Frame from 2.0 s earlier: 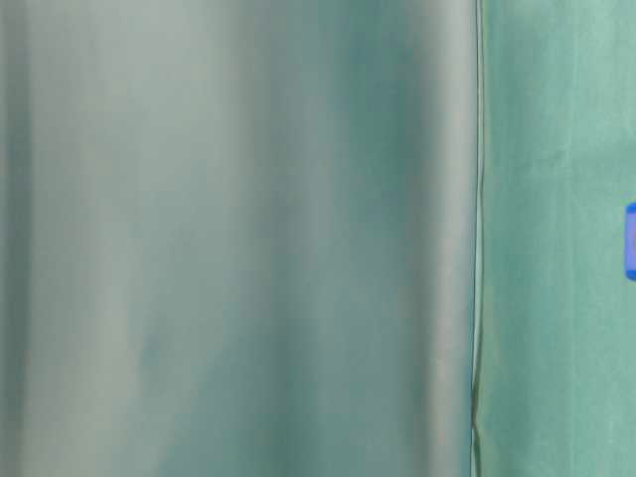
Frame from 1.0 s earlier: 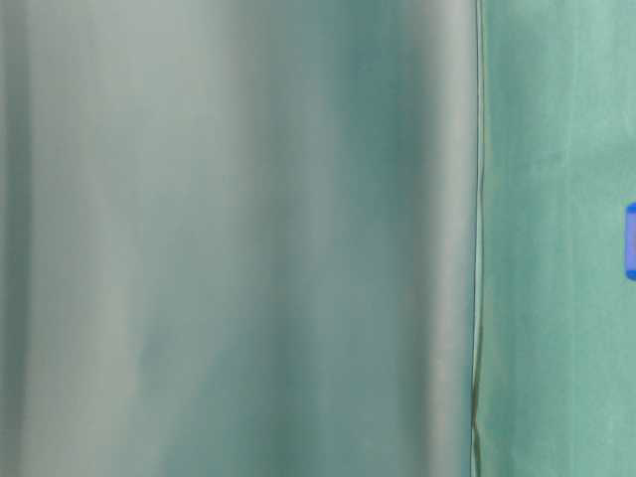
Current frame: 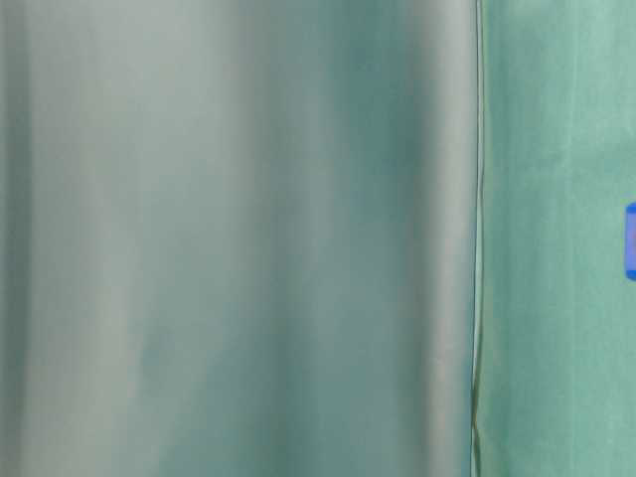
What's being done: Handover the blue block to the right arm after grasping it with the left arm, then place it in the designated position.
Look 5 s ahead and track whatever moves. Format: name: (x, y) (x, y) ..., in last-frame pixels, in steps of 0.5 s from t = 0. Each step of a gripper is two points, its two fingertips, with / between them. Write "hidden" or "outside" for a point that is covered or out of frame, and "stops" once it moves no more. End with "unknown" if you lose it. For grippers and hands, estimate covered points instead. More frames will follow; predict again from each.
left gripper: outside (62, 458)/(105, 420) (76, 296)/(116, 287) (123, 264)/(157, 262) (212, 241)/(229, 245) (253, 234)/(262, 240) (249, 234)/(258, 240) (252, 233)/(261, 239) (251, 233)/(260, 239) (334, 234)/(338, 240) (581, 228)/(576, 236)

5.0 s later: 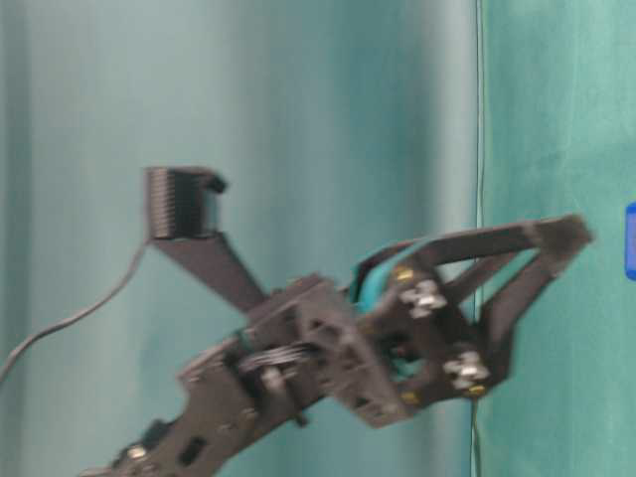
blue block: (632, 241) (632, 241) (631, 242) (628, 243) (607, 242) (473, 236) (277, 233) (154, 232) (152, 232) (150, 232) (148, 236)
left gripper: (585, 228)/(579, 236) (634, 228)/(634, 236) (634, 254)/(634, 254) (634, 258)/(634, 258) (622, 252)/(621, 253) (522, 221)/(522, 229) (316, 215)/(324, 226) (187, 211)/(201, 224) (185, 211)/(199, 224) (183, 211)/(197, 224) (181, 214)/(195, 226)

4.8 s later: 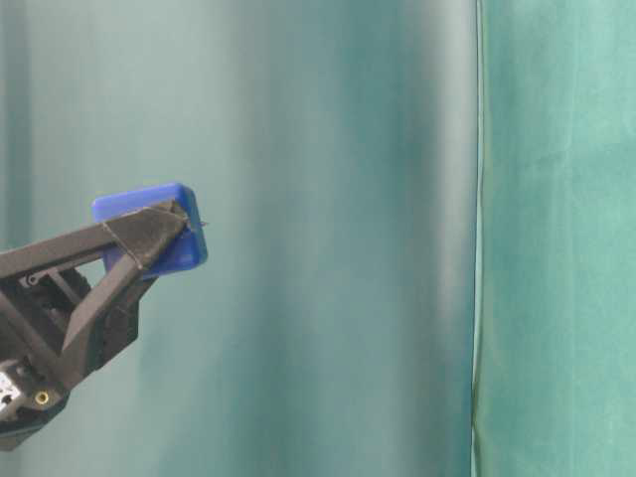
blue block: (150, 233) (145, 242) (98, 276) (74, 293) stops
left gripper: (183, 212)/(197, 224) (177, 219)/(193, 230) (114, 247)/(141, 254) (81, 261)/(115, 265) stops

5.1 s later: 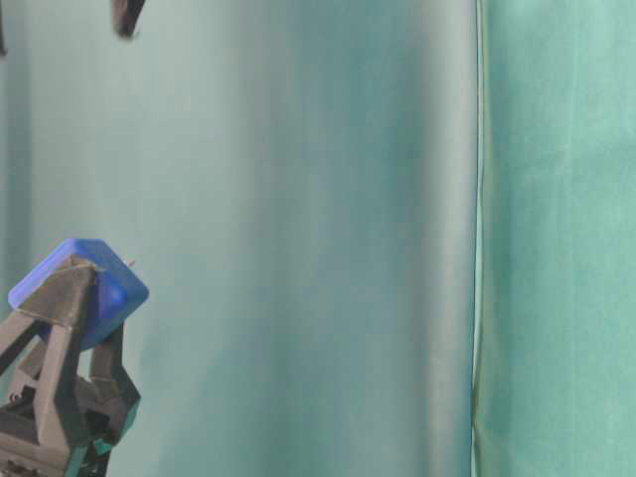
blue block: (78, 294) (81, 295) (83, 295) (84, 295) (85, 295) (85, 295) (86, 295) (88, 279) (89, 263) (84, 242) (113, 225)
left gripper: (85, 260)/(120, 264) (88, 261)/(122, 265) (90, 261)/(124, 266) (92, 262)/(126, 267) (94, 262)/(127, 267) (94, 262)/(128, 267) (97, 270)/(138, 271) (81, 318)/(124, 309) (64, 368)/(110, 348) (63, 380)/(109, 357) (66, 381)/(112, 359)
right gripper: (124, 37)/(2, 54) (127, 162)/(4, 182) (134, 267)/(11, 290) (141, 295)/(27, 320) (148, 318)/(41, 345) (149, 318)/(42, 345) (150, 318)/(44, 345) (152, 300)/(46, 328) (154, 282)/(49, 311) (117, 264)/(39, 280) (112, 258)/(102, 254)

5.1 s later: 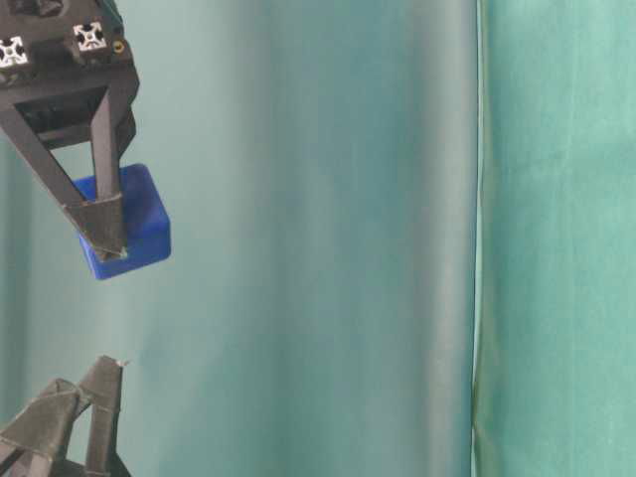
blue block: (121, 222) (123, 221) (130, 218) (137, 214) (173, 193) (229, 158) (244, 154) (304, 170) (429, 206) (554, 241) (601, 265)
right gripper: (113, 257)/(121, 248) (115, 257)/(123, 248) (124, 255)/(131, 245) (132, 252)/(139, 242) (175, 232)/(179, 220) (241, 197)/(242, 185) (258, 194)/(258, 181) (325, 210)/(319, 198) (461, 243)/(442, 235) (596, 277)/(565, 272) (630, 308)/(612, 299)

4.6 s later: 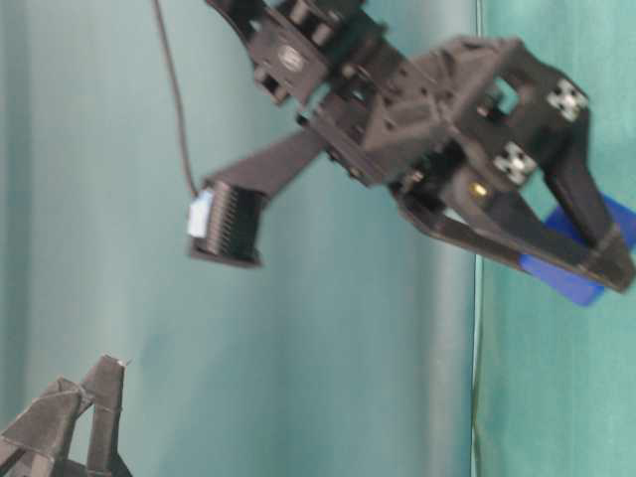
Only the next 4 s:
blue block: (581, 248) (607, 270) (626, 287) (626, 276) (630, 241) (629, 228) stops
right gripper: (626, 284)/(592, 280) (632, 314)/(617, 304) (634, 338)/(634, 323) (634, 343)/(634, 324) (628, 344)/(622, 317) (591, 321)/(562, 308) (382, 274)/(376, 265) (270, 240)/(274, 234) (208, 194)/(214, 187)

